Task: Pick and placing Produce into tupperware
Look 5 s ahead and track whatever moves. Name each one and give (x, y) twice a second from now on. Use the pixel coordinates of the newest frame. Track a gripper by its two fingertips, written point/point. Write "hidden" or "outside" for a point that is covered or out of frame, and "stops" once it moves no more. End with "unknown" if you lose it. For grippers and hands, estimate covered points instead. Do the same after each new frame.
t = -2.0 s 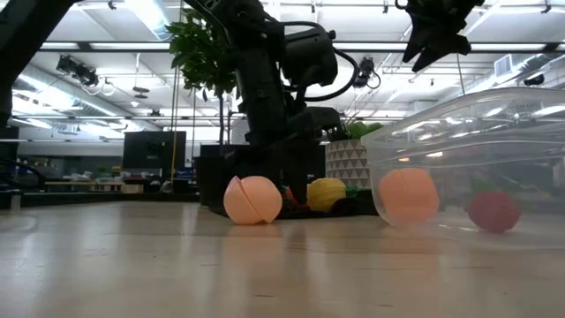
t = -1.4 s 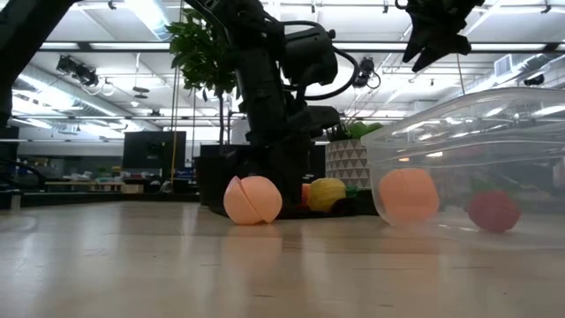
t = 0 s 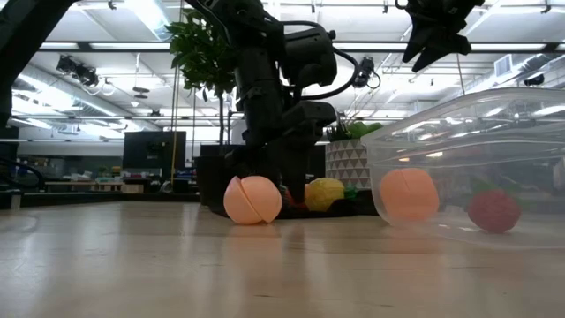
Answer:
small dark round toy fruit: (287, 209) (288, 209) (288, 209) (288, 208) (323, 192) (331, 198) (339, 205) (343, 209) stops
robot's left gripper: (279, 210)/(301, 203) (282, 209)/(297, 204) (285, 208)/(295, 205) (286, 208)/(295, 205) (318, 170)/(326, 166) (334, 134)/(339, 129) (310, 182)/(328, 174) (321, 180)/(340, 181) (320, 167)/(338, 166) (330, 160)/(343, 155) (332, 163)/(343, 160)

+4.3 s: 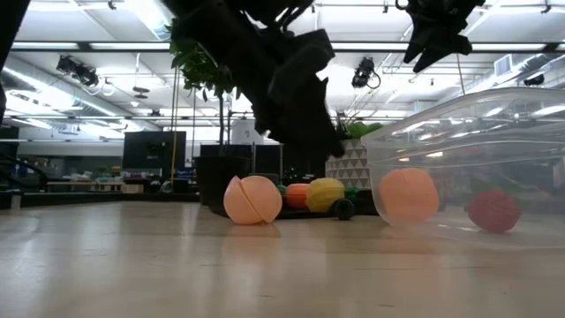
robot's left gripper: (327, 159)/(342, 154) (333, 161)/(344, 159) (335, 168)/(344, 165) (332, 176)/(341, 173) (336, 176)/(343, 175) (340, 187)/(348, 187) (345, 190)/(352, 189) (348, 199)/(356, 197) (348, 207)/(356, 205) (345, 217)/(353, 216) (345, 218)/(352, 217)

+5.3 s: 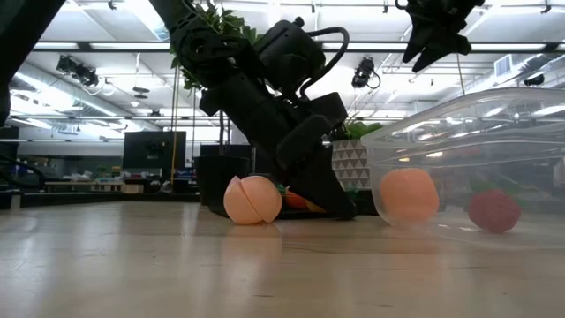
small dark round toy fruit: (345, 209) hidden hidden hidden hidden hidden hidden hidden (440, 208) stops
clear plastic container: (472, 168) (472, 168) (472, 168) (472, 168) (472, 168) (472, 168) (468, 169) (461, 170) (456, 170) stops
toy orange: (409, 195) (409, 195) (409, 195) (409, 195) (409, 195) (410, 195) (408, 195) (404, 195) (400, 194) stops
toy strawberry: (493, 208) (493, 208) (493, 208) (493, 208) (493, 208) (493, 208) (488, 208) (478, 208) (470, 208) stops
robot's left gripper: (346, 218)/(350, 218) (375, 178)/(381, 177) (363, 168)/(368, 167) (404, 109)/(409, 104) (431, 103)/(438, 96) (427, 123)/(436, 117) (412, 135)/(424, 128) (384, 119)/(396, 112) (334, 70)/(344, 50) (244, 68)/(240, 41) (243, 118)/(241, 99)

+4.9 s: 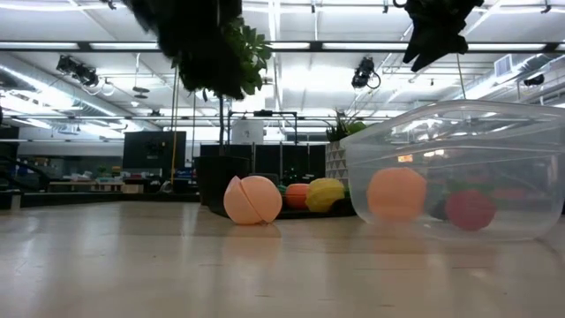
toy peach: (252, 201) (252, 201) (252, 201) (252, 201) (252, 201) (255, 201) (253, 201) (250, 201) (250, 199) (278, 174) (324, 134)
robot's left gripper: (245, 92)/(245, 70) (261, 151)/(253, 131) (252, 176)/(241, 165) (260, 185)/(250, 169) (262, 215)/(250, 201) (275, 216)/(261, 202) (274, 215)/(261, 205) (272, 214)/(261, 206) (271, 215)/(261, 206) (299, 170)/(293, 153) (361, 77)/(361, 57)

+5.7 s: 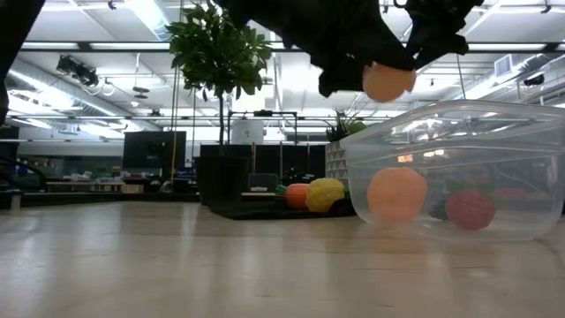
toy peach: (388, 79) (408, 99) (412, 108) (412, 114) (412, 120) (399, 150) (385, 181) (380, 193) stops
toy orange: (396, 194) (396, 194) (396, 194) (396, 194) (396, 194) (407, 194) (418, 194) stops
toy strawberry: (470, 208) (470, 208) (470, 208) (470, 208) (470, 208) (476, 209) (483, 210) stops
robot's left gripper: (400, 87)/(414, 62) (420, 103)/(440, 79) (422, 122)/(443, 102) (419, 124)/(441, 104) (420, 124)/(441, 104) (413, 141)/(435, 123) (419, 102)/(440, 81) (325, 149)/(334, 146) (301, 163)/(293, 166) (299, 175)/(292, 182) (300, 188)/(292, 193)

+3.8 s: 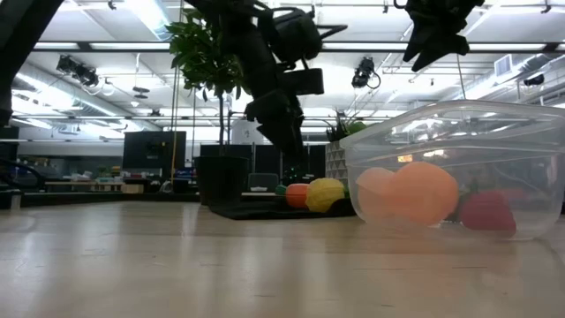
toy carrot: (298, 195) (298, 195) (298, 195) (298, 195) (299, 195) (301, 196) (304, 192) (309, 169) (344, 115) (400, 70) (426, 95)
robot's left gripper: (306, 160)/(302, 163) (302, 166)/(293, 170) (304, 177)/(296, 182) (301, 189)/(293, 195) (301, 195)/(293, 200) (300, 197)/(294, 201) (302, 197)/(297, 200) (303, 180)/(302, 182) (327, 134)/(326, 130) (393, 56)/(394, 44) (426, 104)/(414, 115)

